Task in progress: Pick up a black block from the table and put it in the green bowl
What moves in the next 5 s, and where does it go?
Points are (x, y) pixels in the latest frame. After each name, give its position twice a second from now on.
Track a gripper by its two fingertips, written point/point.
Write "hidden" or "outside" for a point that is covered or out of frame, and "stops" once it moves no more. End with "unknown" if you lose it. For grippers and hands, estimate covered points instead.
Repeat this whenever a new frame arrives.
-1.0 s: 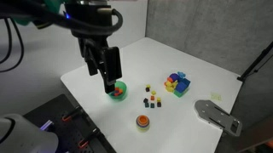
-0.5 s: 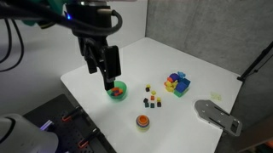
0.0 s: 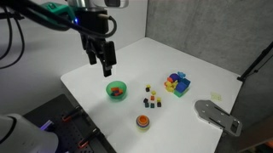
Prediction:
gripper: (107, 77)/(94, 66) (112, 68)/(101, 59) (121, 66)/(112, 57) (129, 76)/(120, 68) (136, 86)/(126, 80) (137, 87)/(127, 80) (138, 88)/(129, 82) (143, 91)/(134, 85) (147, 96)/(138, 90) (149, 99)/(140, 93) (150, 100)/(141, 95)

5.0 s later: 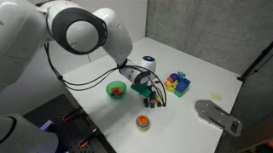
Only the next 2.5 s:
small black block: (145, 101) (145, 101) (144, 97) (137, 88) (124, 87) (116, 92)
gripper: (150, 100)/(141, 95) (149, 101)/(143, 98) (147, 98)/(144, 96) (141, 87)/(138, 86) (126, 84)/(122, 82) (123, 85)/(115, 79)

